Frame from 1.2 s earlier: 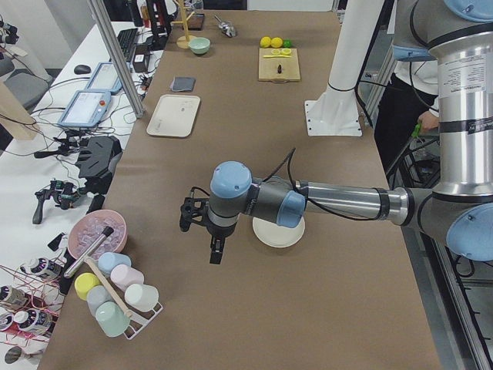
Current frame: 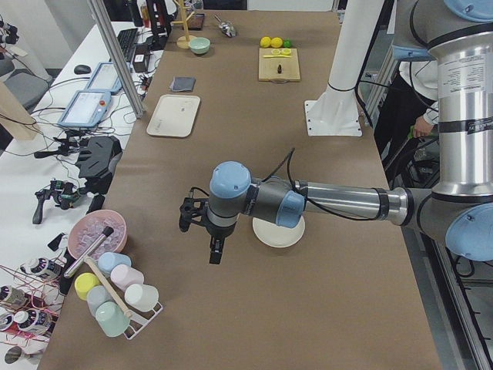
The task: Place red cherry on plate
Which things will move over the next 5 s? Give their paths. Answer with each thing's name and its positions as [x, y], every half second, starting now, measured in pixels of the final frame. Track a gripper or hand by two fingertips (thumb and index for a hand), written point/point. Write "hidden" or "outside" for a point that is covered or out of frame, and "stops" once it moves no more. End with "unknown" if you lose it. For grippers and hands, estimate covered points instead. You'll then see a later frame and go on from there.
person's hand: [415, 128]/[415, 136] [413, 123]/[413, 133] [411, 119]/[411, 129] [408, 114]/[409, 125] [408, 115]/[408, 125] [407, 116]/[407, 126] [407, 115]/[407, 125] [405, 113]/[405, 123] [404, 112]/[404, 121] outside outside
robot's left gripper: [213, 259]/[217, 232] [214, 260]/[218, 233] [212, 259]/[217, 232] [208, 245]/[216, 219] [220, 245]/[229, 221] [246, 251]/[256, 229] [258, 253]/[269, 232] [263, 254]/[270, 242] [263, 250]/[269, 240] [261, 246]/[266, 239] [263, 244]/[268, 237]

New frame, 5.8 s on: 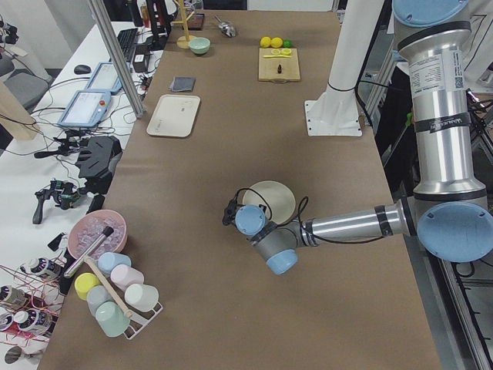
round cream plate: [269, 203] [230, 164] [229, 134] [233, 111] [237, 112] [240, 112] stops
robot's left gripper: [259, 225]/[259, 224] [226, 190]/[226, 188] [216, 147]/[216, 146] [238, 129]/[238, 128] [242, 126]/[242, 125] [243, 126]/[243, 126] [239, 129]/[239, 115] [217, 140]/[221, 124] [206, 149]/[212, 133] [204, 151]/[209, 135] [203, 151]/[209, 135]
robot's right gripper: outside outside outside outside outside outside [247, 3]/outside [244, 26]/[245, 20] [256, 44]/[258, 39] [271, 60]/[269, 53] [272, 63]/[270, 56]

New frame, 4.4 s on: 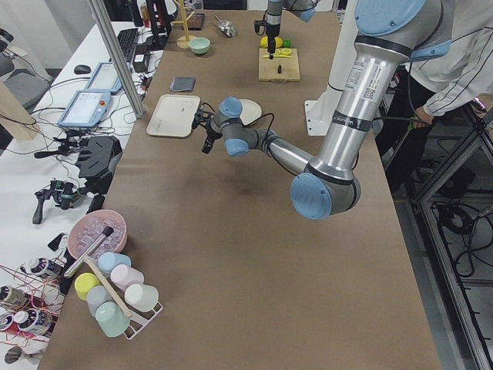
dark red cherry pair: [279, 69] [279, 69] [279, 69] [279, 69] [280, 68] [281, 66] [280, 67] [270, 78] [260, 88] [250, 98] [248, 107]
robot's left gripper: [204, 151]/[210, 135] [203, 151]/[209, 135] [203, 151]/[209, 135] [203, 150]/[209, 134] [203, 150]/[209, 134] [203, 150]/[209, 134] [202, 151]/[208, 135] [195, 157]/[200, 139] [185, 186]/[193, 168] [179, 216]/[189, 196] [177, 223]/[187, 204]
robot's right gripper: [270, 59]/[269, 53] [272, 63]/[270, 56] [273, 65]/[272, 58] [277, 67]/[275, 61] [279, 66]/[277, 61] [280, 64]/[280, 64] [279, 62]/[279, 62] [271, 66]/[271, 66] [258, 81]/[258, 81] [246, 95]/[246, 95] [246, 105]/[246, 104]

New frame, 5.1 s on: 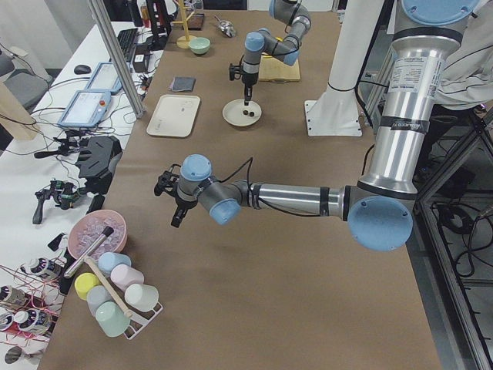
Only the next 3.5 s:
robot's left gripper: [177, 223]/[188, 204] [182, 228]/[192, 208] [175, 246]/[186, 223] [174, 251]/[186, 227] [189, 255]/[200, 229] [196, 261]/[206, 235] [200, 264]/[209, 238] [200, 264]/[210, 238]
robot's right gripper: [246, 106]/[246, 105] [244, 102]/[244, 95] [242, 71]/[243, 62] [244, 43]/[243, 35] [246, 16]/[244, 9] [252, 3]/outside stops

